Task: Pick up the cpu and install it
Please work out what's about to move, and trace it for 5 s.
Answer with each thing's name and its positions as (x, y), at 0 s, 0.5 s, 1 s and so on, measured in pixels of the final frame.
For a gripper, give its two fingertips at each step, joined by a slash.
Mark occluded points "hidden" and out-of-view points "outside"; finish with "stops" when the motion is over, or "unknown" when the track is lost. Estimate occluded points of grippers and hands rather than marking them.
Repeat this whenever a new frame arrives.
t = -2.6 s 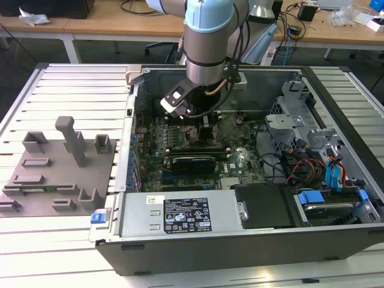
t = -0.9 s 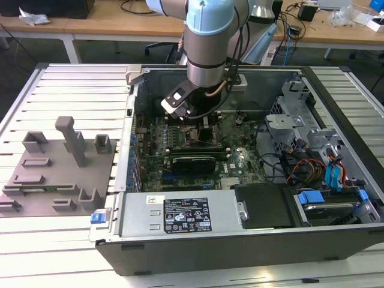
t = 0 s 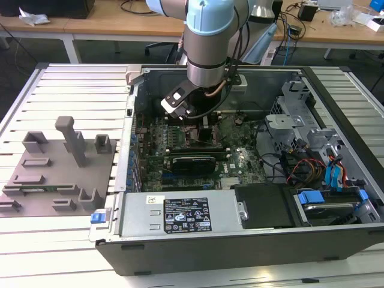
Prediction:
gripper: (202, 144)/(200, 132) (202, 144)/(200, 132) (202, 144)/(201, 132) (202, 145)/(200, 130) (203, 142)/(201, 127) (203, 141)/(201, 127) (202, 139)/(201, 130) (202, 136)/(202, 133) stops

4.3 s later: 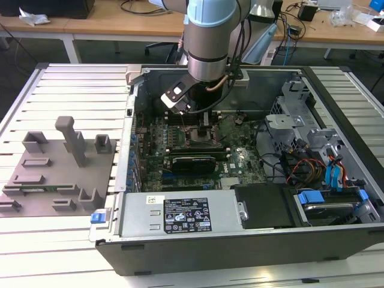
gripper: (202, 135)/(202, 134) (202, 135)/(202, 135) (201, 135)/(201, 135) (201, 136)/(201, 136) (201, 136)/(201, 136) (201, 136)/(201, 136) (202, 135)/(202, 135) (202, 131)/(202, 131) (203, 125)/(203, 125) (203, 122)/(203, 122) (203, 122)/(203, 122)

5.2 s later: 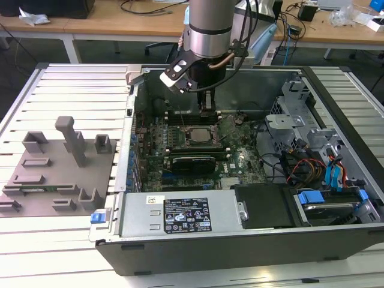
gripper: (203, 122)/(203, 122) (203, 122)/(203, 122) (204, 119)/(204, 119) (204, 116)/(204, 116) (204, 114)/(204, 114) (206, 114)/(206, 114) (211, 114)/(211, 113) (215, 114)/(215, 113) (220, 113)/(220, 113) (229, 113)/(229, 113) (237, 113)/(237, 113)

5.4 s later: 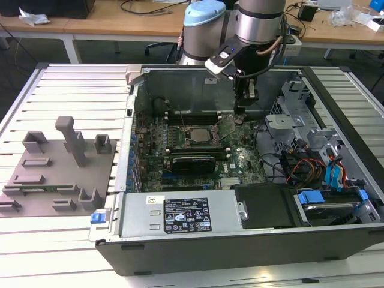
gripper: (238, 113)/(238, 113) (242, 114)/(242, 114) (247, 116)/(246, 115) (245, 119)/(245, 118) (243, 122)/(243, 122) (242, 125)/(242, 125) (241, 127)/(241, 126) (241, 127)/(241, 126) (240, 126)/(240, 125) (239, 124)/(239, 124) (237, 123)/(237, 123)

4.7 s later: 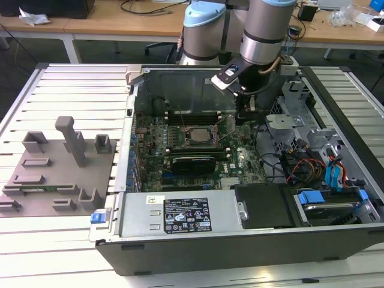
metal CPU socket cover: (226, 128) (225, 127) (224, 127) (224, 127) (222, 126) (219, 126) (219, 125) (219, 125) (219, 125) (217, 125) (216, 125)
gripper: (238, 123)/(238, 123) (236, 123)/(236, 122) (235, 122)/(235, 122) (235, 122)/(235, 122) (233, 122)/(233, 122) (228, 122)/(228, 122) (228, 123)/(228, 122) (228, 122)/(228, 122) (228, 121)/(228, 121) (226, 121)/(226, 121) (223, 121)/(223, 121)

